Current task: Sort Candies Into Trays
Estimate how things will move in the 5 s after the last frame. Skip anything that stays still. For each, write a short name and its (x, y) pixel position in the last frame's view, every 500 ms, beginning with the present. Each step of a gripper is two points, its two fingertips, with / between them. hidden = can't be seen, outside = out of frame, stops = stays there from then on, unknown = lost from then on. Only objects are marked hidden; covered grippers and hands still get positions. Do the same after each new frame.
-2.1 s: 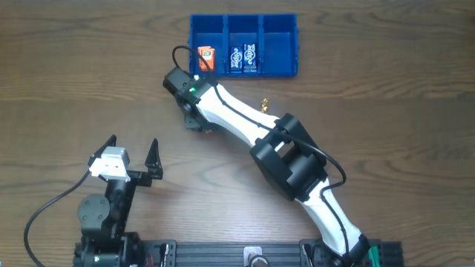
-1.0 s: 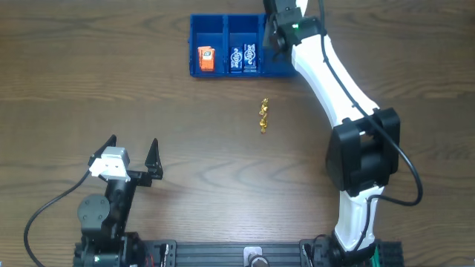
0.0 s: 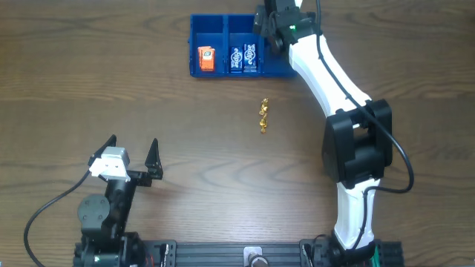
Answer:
robot's right gripper: (267, 10)/(301, 17) (271, 37)/(307, 41) (250, 104)/(285, 106) (248, 120)/(281, 122) (248, 118)/(278, 120) (253, 116)/(275, 118) (260, 117)/(268, 118) (263, 120)/(268, 120) (280, 15)/(287, 16) (282, 39)/(288, 39) (267, 38)/(302, 39)

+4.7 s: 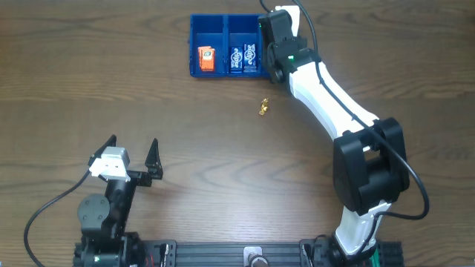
robot's right gripper: (280, 39)/(289, 39) (267, 43)/(303, 44) (248, 81)/(283, 82) (246, 106)/(277, 108) (253, 101)/(281, 105) (256, 102)/(278, 105) (263, 102)/(269, 103) (266, 74)/(271, 75) (286, 17)/(292, 17) (278, 33)/(287, 33) (266, 37)/(300, 38)

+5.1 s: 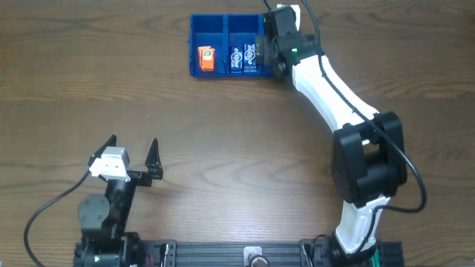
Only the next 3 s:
robot's right gripper: (267, 40)/(302, 41) (335, 28)/(378, 36) (357, 88)/(399, 99) (355, 122)/(398, 130) (338, 132)/(378, 137) stops

